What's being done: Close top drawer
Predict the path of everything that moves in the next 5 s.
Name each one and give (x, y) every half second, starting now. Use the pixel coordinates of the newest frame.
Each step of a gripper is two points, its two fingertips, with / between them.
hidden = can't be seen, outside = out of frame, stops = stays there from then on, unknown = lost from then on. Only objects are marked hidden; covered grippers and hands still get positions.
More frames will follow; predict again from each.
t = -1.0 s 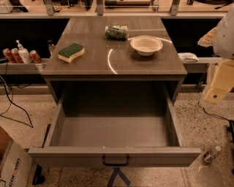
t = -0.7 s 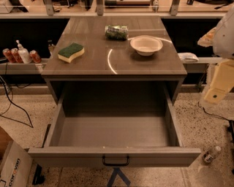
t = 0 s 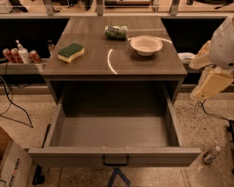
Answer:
gray top drawer with black handle: (115, 125) (115, 125) (115, 125) (115, 125) (115, 125) (115, 125) (115, 123) (115, 120) (116, 117) (116, 111) (116, 108)
white robot gripper with yellow fingers: (190, 66)/(191, 97) (183, 92)/(185, 102) (178, 106)/(180, 111) (176, 116)/(178, 120) (173, 125)/(175, 130) (167, 140)/(169, 145) (163, 147)/(165, 152) (161, 150)/(163, 154) (159, 153)/(160, 157) (159, 142)/(160, 147) (158, 141)/(159, 145)

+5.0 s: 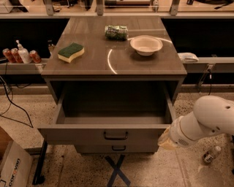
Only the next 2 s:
gray top drawer with black handle: (116, 108) (116, 103) (116, 101) (116, 93) (116, 89)
white robot gripper with yellow fingers: (158, 141)/(159, 145) (155, 136)/(156, 140) (150, 126)/(151, 130) (147, 117)/(148, 121) (144, 107)/(144, 110)

